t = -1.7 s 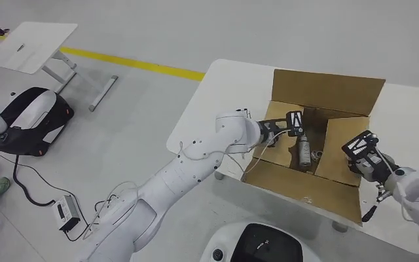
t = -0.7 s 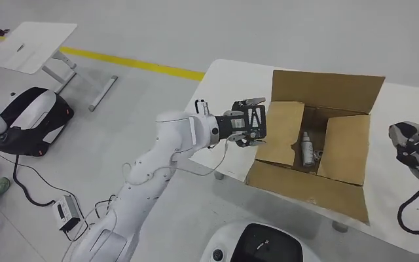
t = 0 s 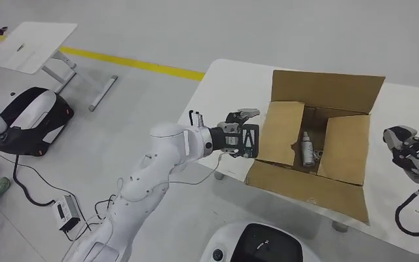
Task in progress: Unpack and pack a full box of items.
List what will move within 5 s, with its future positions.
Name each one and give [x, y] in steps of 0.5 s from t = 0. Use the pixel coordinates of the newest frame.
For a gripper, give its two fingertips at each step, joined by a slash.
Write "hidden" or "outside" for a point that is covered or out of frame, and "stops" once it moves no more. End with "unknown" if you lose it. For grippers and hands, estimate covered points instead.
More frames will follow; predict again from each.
brown cardboard box: [316, 144] [316, 143] [316, 141] [317, 140] [319, 136] [318, 136] [318, 136] [318, 136] [318, 137] [318, 138] [314, 145]
robot's left gripper: [255, 106]/[255, 155] [245, 139]/[237, 180] [264, 151]/[251, 184] [267, 165]/[266, 166] [271, 120]/[270, 158] [271, 108]/[270, 151] [266, 106]/[268, 148] [264, 106]/[267, 147] [264, 106]/[266, 148] [263, 107]/[265, 149] [260, 107]/[264, 148]
robot's right gripper: [382, 130]/[383, 130] [381, 131]/[382, 131] [386, 129]/[386, 129] [390, 132]/[391, 132] [401, 132]/[402, 132] [418, 123]/[418, 123] [402, 81]/[402, 81] [383, 53]/[383, 53] [384, 62]/[384, 62] [368, 76]/[369, 76] [349, 116]/[350, 116]

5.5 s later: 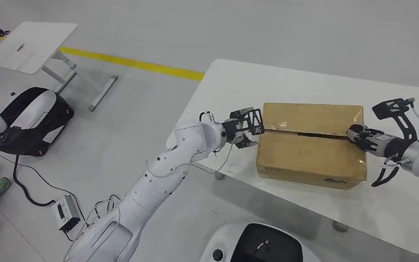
brown cardboard box: [312, 145] [312, 145] [314, 145] [318, 145] [322, 147] stops
robot's left gripper: [249, 106]/[257, 147] [234, 117]/[241, 155] [242, 128]/[245, 139] [258, 137]/[258, 137] [269, 132]/[269, 133] [246, 112]/[252, 149] [238, 123]/[245, 160] [241, 123]/[250, 157] [243, 120]/[249, 147] [244, 119]/[250, 151] [243, 118]/[250, 151]
robot's right gripper: [346, 132]/[346, 132] [348, 127]/[349, 127] [395, 121]/[396, 121] [376, 140]/[376, 139] [379, 154]/[379, 154] [415, 124]/outside [354, 112]/[355, 112] [346, 116]/[346, 116] [344, 116]/[345, 116] [346, 118]/[346, 117] [346, 121]/[346, 121]

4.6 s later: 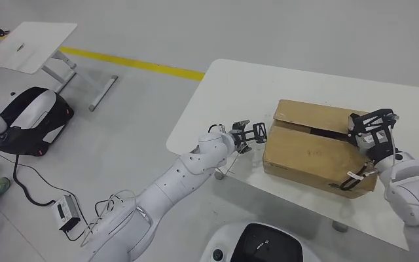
clear packing tape strip: [266, 134] [266, 134] [266, 134] [265, 129] [262, 119] [265, 114] [268, 108] [271, 103] [277, 104] [283, 105] [290, 107]
robot's left gripper: [244, 118]/[250, 152] [242, 118]/[249, 150] [247, 124]/[250, 141] [244, 123]/[244, 123] [239, 108]/[239, 108] [236, 95]/[236, 95] [252, 77]/[253, 78] [269, 79]/[269, 80] [268, 81]/[268, 81] [279, 81]/[279, 82] [297, 81]/[302, 100]
robot's right gripper: [347, 117]/[348, 117] [344, 122]/[345, 122] [344, 122]/[345, 122] [344, 122]/[344, 122] [344, 123]/[344, 123] [344, 124]/[344, 124] [335, 131]/[336, 131] [335, 132]/[335, 132] [344, 126]/[345, 126] [335, 135]/[335, 135] [382, 113]/[383, 113]

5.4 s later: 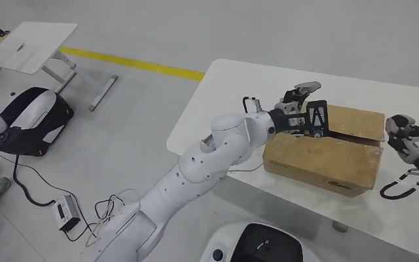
robot's left gripper: [315, 79]/[320, 131] [275, 92]/[281, 136] [268, 94]/[282, 135] [279, 107]/[281, 111] [280, 105]/[280, 105] [281, 100]/[285, 110] [283, 93]/[287, 103] [285, 92]/[285, 93] stops
robot's right gripper: [386, 119]/[386, 119] [387, 116]/[390, 115] [369, 124]/[373, 123] [351, 127]/[352, 127] [335, 128]/[356, 120] [335, 128]/[338, 126] [325, 129]/[338, 123] [322, 127]/[342, 117] [307, 135]/[337, 115] [307, 125]/[322, 116] [310, 118]/[311, 118]

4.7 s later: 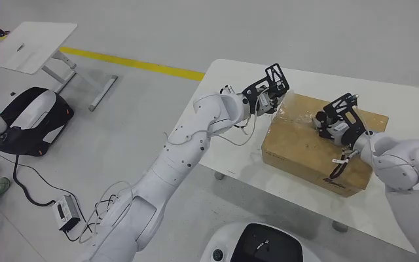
clear packing tape strip: [299, 114] [298, 114] [298, 113] [298, 113] [299, 113] [306, 113] [312, 112] [320, 114] [323, 119] [326, 123] [333, 126]
robot's left gripper: [285, 95]/[285, 95] [284, 95]/[284, 95] [283, 94]/[283, 94] [283, 93]/[283, 93] [282, 93]/[282, 93] [281, 93]/[282, 95] [271, 82]/[286, 119] [265, 94]/[277, 133] [266, 93]/[278, 132] [265, 83]/[281, 122] [268, 80]/[284, 115]
robot's right gripper: [309, 121]/[316, 117] [303, 122]/[315, 115] [296, 129]/[321, 111] [295, 132]/[319, 112] [296, 127]/[310, 117] [311, 109]/[312, 109] [332, 101]/[332, 101] [352, 113]/[352, 113] [366, 125]/[366, 125] [365, 129]/[366, 128] [374, 131]/[374, 130]

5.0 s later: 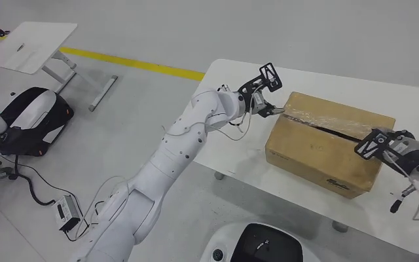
clear packing tape strip: [333, 126] [333, 127] [335, 128] [335, 131] [336, 133] stops
robot's left gripper: [268, 80]/[284, 115] [285, 101]/[285, 102] [291, 112]/[291, 112] [292, 116]/[292, 116] stops
robot's right gripper: [374, 131]/[374, 130] [373, 133]/[373, 133] [375, 133]/[375, 133] [374, 135]/[375, 134] [380, 148]/outside [409, 129]/outside [366, 122]/[367, 121] [330, 129]/[331, 129] [322, 129]/[322, 129] [344, 132]/[344, 132] [371, 133]/[371, 133]

